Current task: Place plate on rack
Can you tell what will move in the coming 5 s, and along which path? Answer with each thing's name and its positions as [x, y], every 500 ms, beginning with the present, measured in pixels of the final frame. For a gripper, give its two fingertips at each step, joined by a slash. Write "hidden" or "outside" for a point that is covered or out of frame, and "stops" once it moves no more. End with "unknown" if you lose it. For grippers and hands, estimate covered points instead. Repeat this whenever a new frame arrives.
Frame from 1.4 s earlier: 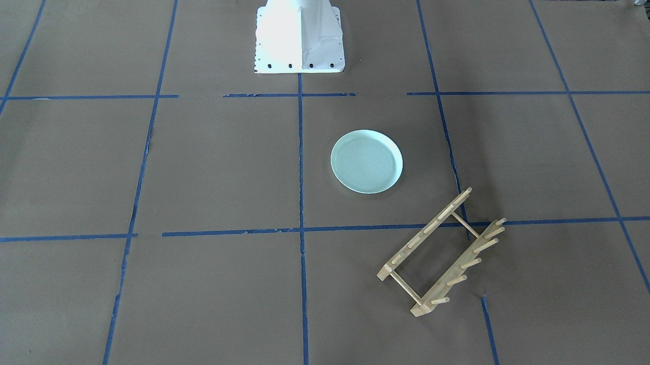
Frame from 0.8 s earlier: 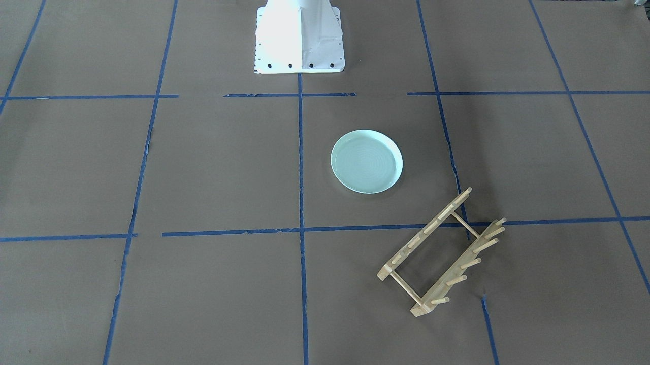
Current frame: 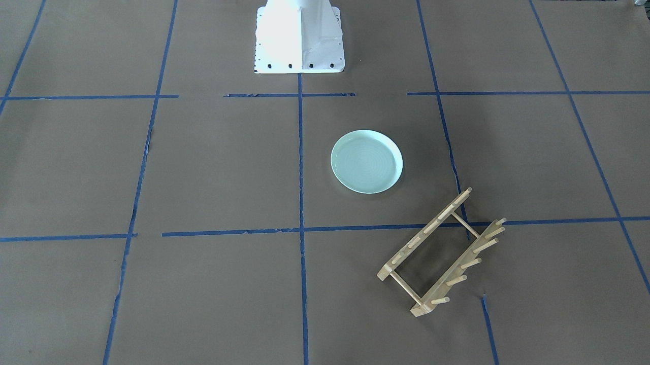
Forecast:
robot's left gripper: outside [597, 172]/[556, 174] [467, 166]/[427, 178] [373, 170]/[339, 188] [350, 164]/[321, 180] [343, 170]/[331, 176] [345, 172]/[333, 178] [341, 177]/[341, 177] [341, 177]/[341, 177] [331, 162]/[331, 163] [350, 165]/[349, 165]

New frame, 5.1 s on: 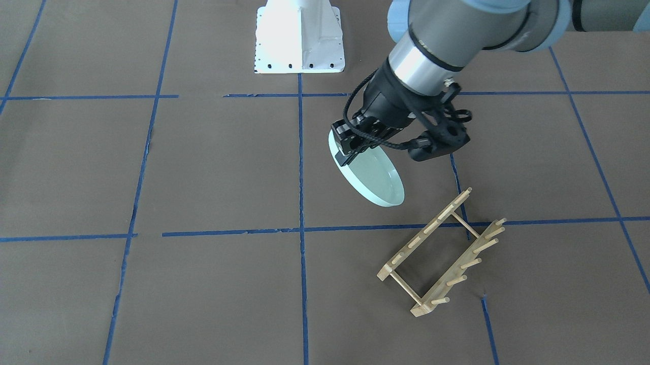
light blue plate: [367, 168] [396, 198] [426, 228] [455, 257] [451, 259] [446, 262] [436, 266] [433, 267] stops
robot's left gripper: [366, 169]/[365, 169] [430, 211]/[430, 211] [475, 231]/[475, 231] [470, 239]/[470, 239] [466, 248]/[466, 248] [453, 251]/[453, 251] [454, 255]/[453, 255] [465, 240]/[454, 244] [523, 209]/[496, 216] [617, 178]/[578, 174] outside

